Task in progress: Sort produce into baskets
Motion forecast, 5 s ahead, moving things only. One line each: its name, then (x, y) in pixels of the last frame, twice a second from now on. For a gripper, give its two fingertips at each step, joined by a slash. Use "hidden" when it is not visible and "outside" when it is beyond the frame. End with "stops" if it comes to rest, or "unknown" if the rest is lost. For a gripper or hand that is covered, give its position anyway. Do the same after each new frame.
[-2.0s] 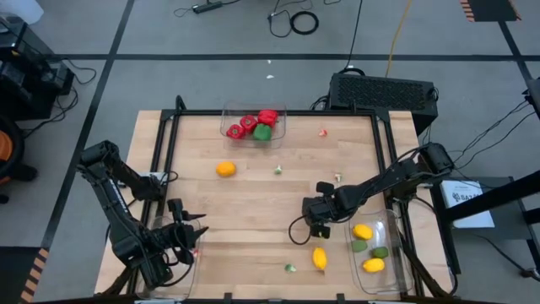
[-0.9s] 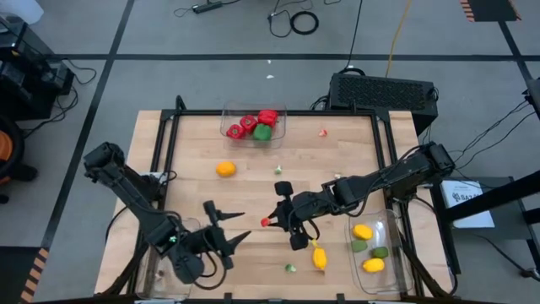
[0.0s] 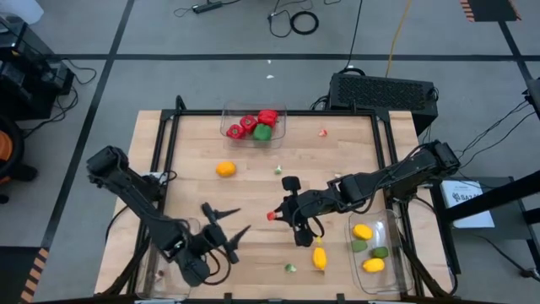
small red produce scrap: (272, 216) (272, 215) (269, 215) (264, 216) (259, 216) stops
robot's left gripper: (242, 208)/(251, 224) (242, 213)/(248, 233) (232, 200)/(236, 219) (243, 204)/(244, 224) (244, 202)/(245, 222) (252, 201)/(254, 224) (261, 203)/(263, 226) (261, 206)/(263, 224) (262, 211)/(263, 222) stops
robot's right gripper: (273, 219)/(272, 214) (273, 218)/(272, 213) (270, 218)/(269, 214) (262, 219)/(261, 214) (260, 219)/(259, 214) (259, 219)/(259, 214) (260, 219)/(259, 214) (260, 219)/(259, 214) (260, 219)/(259, 214) (260, 219)/(259, 214) (264, 228)/(261, 207)

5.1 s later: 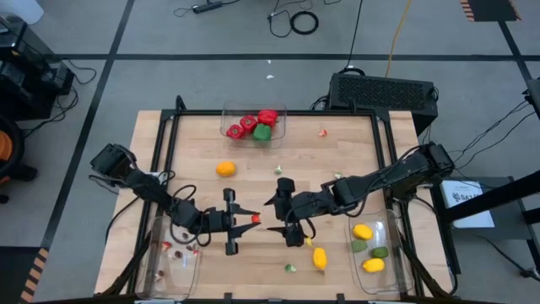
small red produce scrap: (256, 219) (218, 238) hidden hidden hidden (166, 279) stops
robot's left gripper: (260, 215)/(260, 224) (228, 229)/(227, 238) (187, 255)/(185, 262) (181, 259)/(181, 266) (178, 269)/(178, 281) (203, 244)/(201, 260) (223, 207)/(226, 221) (232, 201)/(234, 216) stops
robot's right gripper: (266, 228)/(264, 206) (278, 227)/(276, 204) (277, 227)/(276, 205) (278, 227)/(276, 205) (290, 208)/(291, 188) (297, 178)/(300, 160) (322, 173)/(334, 162) (326, 176)/(341, 167) (331, 180)/(345, 172) (330, 181)/(344, 172) (334, 180)/(342, 175)

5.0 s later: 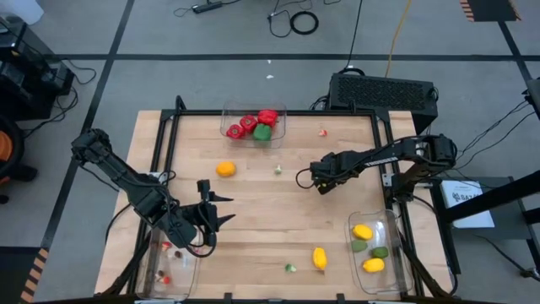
pale green vegetable scrap: hidden hidden hidden hidden (264, 194) (258, 207) (262, 224) stops
robot's left gripper: (234, 200)/(236, 214) (234, 200)/(235, 214) (234, 200)/(235, 214) (236, 201)/(237, 216) (237, 204)/(240, 218) (249, 215)/(252, 231) (261, 218)/(263, 235) (266, 219)/(268, 237) (266, 220)/(268, 235) stops
robot's right gripper: (334, 180)/(342, 175) (336, 179)/(341, 175) (328, 180)/(333, 177) (284, 187)/(287, 182) (260, 196)/(261, 188) (256, 217)/(254, 207) (260, 231)/(258, 221) stops

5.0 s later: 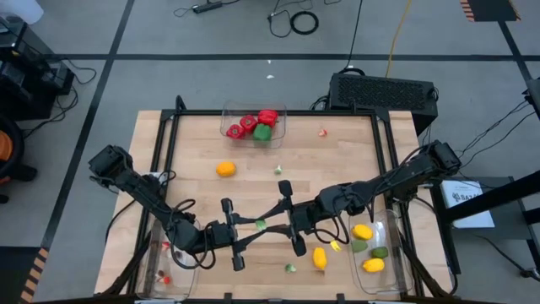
pale green vegetable scrap: (261, 225) (261, 223) (261, 223) (261, 224) (261, 227) (234, 238) (190, 255) (185, 260) (191, 262) stops
robot's left gripper: (264, 221)/(266, 231) (263, 218)/(265, 229) (262, 219)/(265, 227) (263, 221)/(264, 225) (264, 225)/(265, 229) (242, 232)/(243, 236) (190, 256)/(189, 260) (178, 256)/(177, 260) (175, 259)/(175, 268) (182, 262)/(182, 272) (200, 248)/(199, 258)
robot's right gripper: (260, 231)/(258, 221) (260, 230)/(258, 221) (260, 230)/(258, 221) (259, 229)/(258, 220) (262, 240)/(257, 215) (272, 231)/(268, 205) (280, 229)/(275, 203) (282, 229)/(277, 203) (294, 237)/(290, 213) (305, 282)/(304, 261) (300, 281)/(300, 265)

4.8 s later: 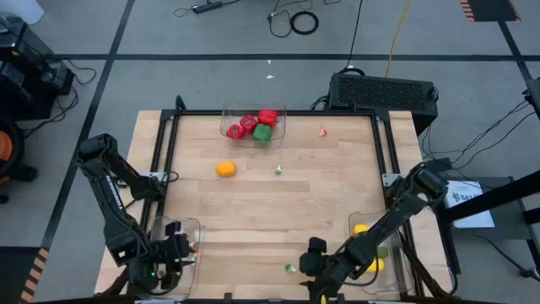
green and white vegetable scrap: (290, 269) (290, 269) (290, 269) (290, 269) (290, 269) (289, 269) (281, 270) (250, 248) (235, 221) (234, 212) (234, 213)
robot's left gripper: (194, 253)/(194, 263) (202, 245)/(202, 255) (205, 242)/(205, 252) (205, 242)/(205, 252) (205, 242)/(205, 252) (206, 241)/(206, 251) (212, 240)/(213, 251) (227, 241)/(227, 257) (225, 220)/(230, 241) (231, 209)/(238, 229) (233, 202)/(240, 220)
robot's right gripper: (301, 285)/(301, 266) (298, 276)/(299, 262) (295, 275)/(296, 263) (293, 274)/(294, 263) (293, 271)/(294, 266) (293, 272)/(293, 268) (288, 272)/(288, 269) (254, 259)/(254, 256) (238, 209)/(238, 206) stops

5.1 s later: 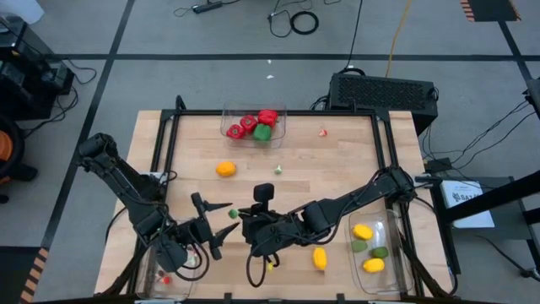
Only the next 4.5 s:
green and white vegetable scrap: (234, 214) (234, 214) (234, 214) (234, 214) (234, 214) (239, 220) (247, 230) (251, 238) stops
robot's left gripper: (233, 203)/(240, 222) (236, 208)/(240, 223) (235, 206)/(240, 221) (235, 206)/(240, 221) (235, 207)/(239, 220) (235, 208)/(239, 219) (237, 215)/(239, 227) (245, 225)/(246, 235) (247, 236)/(248, 246) (246, 236)/(247, 246)
robot's right gripper: (239, 213)/(239, 210) (239, 213)/(239, 210) (239, 213)/(239, 210) (239, 213)/(239, 210) (239, 213)/(239, 210) (240, 219)/(240, 214) (258, 228)/(258, 213) (280, 237)/(279, 223) (300, 232)/(301, 218) (300, 232)/(301, 219)

